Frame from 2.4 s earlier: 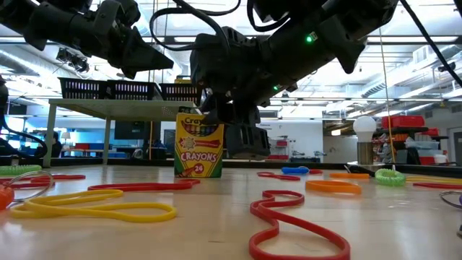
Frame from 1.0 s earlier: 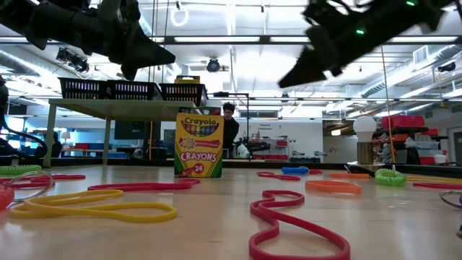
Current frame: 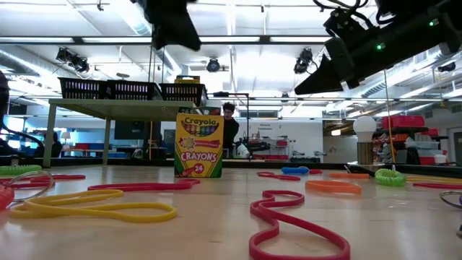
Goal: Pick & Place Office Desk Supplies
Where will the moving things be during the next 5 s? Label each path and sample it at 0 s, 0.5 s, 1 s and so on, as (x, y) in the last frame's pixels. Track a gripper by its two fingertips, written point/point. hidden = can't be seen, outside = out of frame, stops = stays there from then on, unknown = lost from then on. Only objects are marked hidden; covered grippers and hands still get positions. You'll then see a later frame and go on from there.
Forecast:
yellow Crayola crayon box: (199, 143) (199, 142) (199, 141) (196, 119) (187, 66) (185, 54) (186, 69) (186, 80) (187, 85) stops
robot's left gripper: (199, 50)/(201, 46) (202, 99)/(207, 91) (203, 133)/(206, 130) (204, 93)/(203, 91) (197, 23)/(196, 21) (184, 57)/(183, 56) (188, 71)/(187, 70) (189, 76)/(188, 75) (188, 79)/(187, 78) (186, 78)/(184, 79) (183, 59)/(182, 60)

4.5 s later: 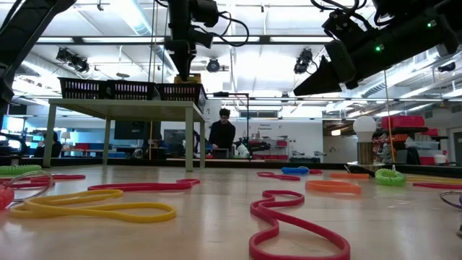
long red rubber band: (146, 186) (146, 186) (146, 186) (146, 186) (146, 186) (146, 186) (146, 186) (152, 166) (152, 95) (138, 78) (120, 77)
robot's left gripper: (186, 78)/(184, 79) (183, 59)/(182, 60) (193, 38)/(193, 37) (201, 69)/(201, 67) (229, 78)/(229, 78) (177, 141)/(178, 138) (178, 188)/(180, 192) (146, 173)/(145, 173) (162, 47)/(162, 47) (153, 27)/(153, 27) (121, 25)/(121, 25)
robot's right gripper: (295, 92)/(295, 92) (295, 92)/(295, 92) (294, 92)/(294, 92) (294, 88)/(294, 88) (292, 82)/(293, 82) (295, 82)/(295, 83) stops

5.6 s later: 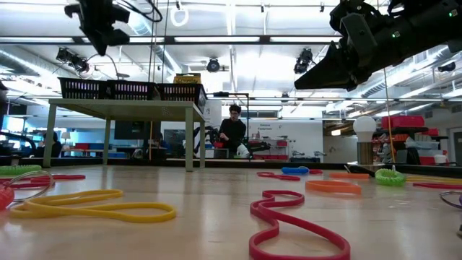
long red rubber band: (98, 75) (87, 86) hidden hidden hidden hidden hidden hidden hidden hidden hidden
green spiral hair tie: (390, 177) (390, 177) (390, 177) (390, 177) (390, 177) (390, 177) (390, 177) (390, 177) (390, 177) (388, 179) (350, 148)
robot's left gripper: (102, 54)/(102, 54) (95, 74)/(96, 75) (101, 62)/(106, 64) (149, 25)/(149, 25) (180, 40)/(180, 40) (238, 45)/(238, 45) (222, 68)/(222, 67) (228, 89)/(228, 89) (229, 97)/(229, 97) (229, 97)/(229, 97) (215, 103)/(215, 103)
robot's right gripper: (296, 85)/(296, 85) (296, 85)/(296, 85) (295, 85)/(296, 85) (294, 87)/(294, 87) (293, 89)/(293, 90) (294, 90)/(294, 90) (326, 122)/(327, 123) (363, 155)/(376, 156) (377, 158)/(391, 163) (387, 182)/(397, 183) (365, 158)/(367, 159)

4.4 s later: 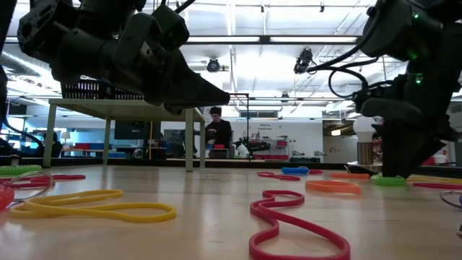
green spiral hair tie: (388, 179) (359, 156) (325, 117) (299, 78) (278, 47) (261, 41) (190, 30) (152, 66) hidden hidden hidden
robot's left gripper: (229, 98)/(229, 97) (222, 106)/(222, 106) (225, 77)/(227, 68) (252, 63)/(261, 39) (263, 51)/(271, 34) (257, 41)/(258, 39) (180, 22)/(181, 21) (143, 65)/(143, 65) (141, 83)/(146, 82) (151, 62)/(155, 59) (175, 62)/(175, 62)
robot's right gripper: (387, 180)/(398, 182) (381, 174)/(383, 174) (295, 87)/(297, 89) (284, 59)/(286, 62) (283, 47)/(285, 50) (282, 46)/(289, 55) (284, 53)/(292, 62) (287, 57)/(289, 59) (287, 58)/(289, 61) (290, 65)/(292, 67) (294, 76)/(296, 78)

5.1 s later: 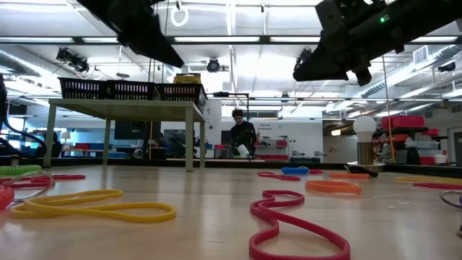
long red rubber band: (39, 181) (39, 181) (39, 181) (39, 181) (96, 135) (192, 59) (156, 58) (119, 56) (108, 73) (96, 83) hidden
robot's left gripper: (184, 66)/(184, 66) (171, 94)/(171, 94) (30, 153)/(9, 152) (13, 188)/outside (90, 107)/(90, 107) (178, 22)/(178, 22) (161, 21)/(161, 21) (120, 22)/(120, 22) (103, 43)/(103, 44) (94, 71)/(96, 72) (94, 65)/(100, 65)

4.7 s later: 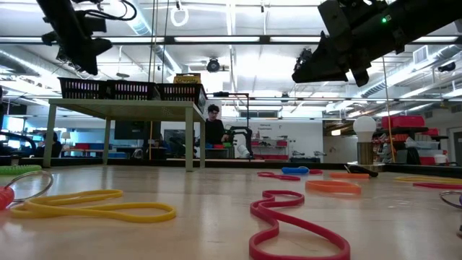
orange rubber band: (349, 176) (349, 176) (349, 176) (349, 176) (349, 176) (349, 176) (346, 169) (327, 137) (306, 107) (279, 78) (258, 54)
robot's left gripper: (92, 72)/(96, 73) (97, 63)/(101, 61) (135, 59)/(135, 59) (157, 51)/(157, 51) (170, 56)/(170, 55) (189, 63)/(189, 62) (214, 68)/(214, 67) (217, 96)/(217, 95) (220, 84)/(222, 69) (240, 67)/(246, 48) (243, 61)/(246, 51)
robot's right gripper: (293, 77)/(295, 79) (293, 77)/(295, 79) (293, 77)/(295, 79) (295, 82)/(296, 84) (330, 99)/(331, 99) (398, 168)/(407, 169) (361, 169)/(372, 172) (352, 167)/(353, 168) (294, 78)/(294, 79) (265, 54)/(266, 54) (259, 35)/(260, 36)

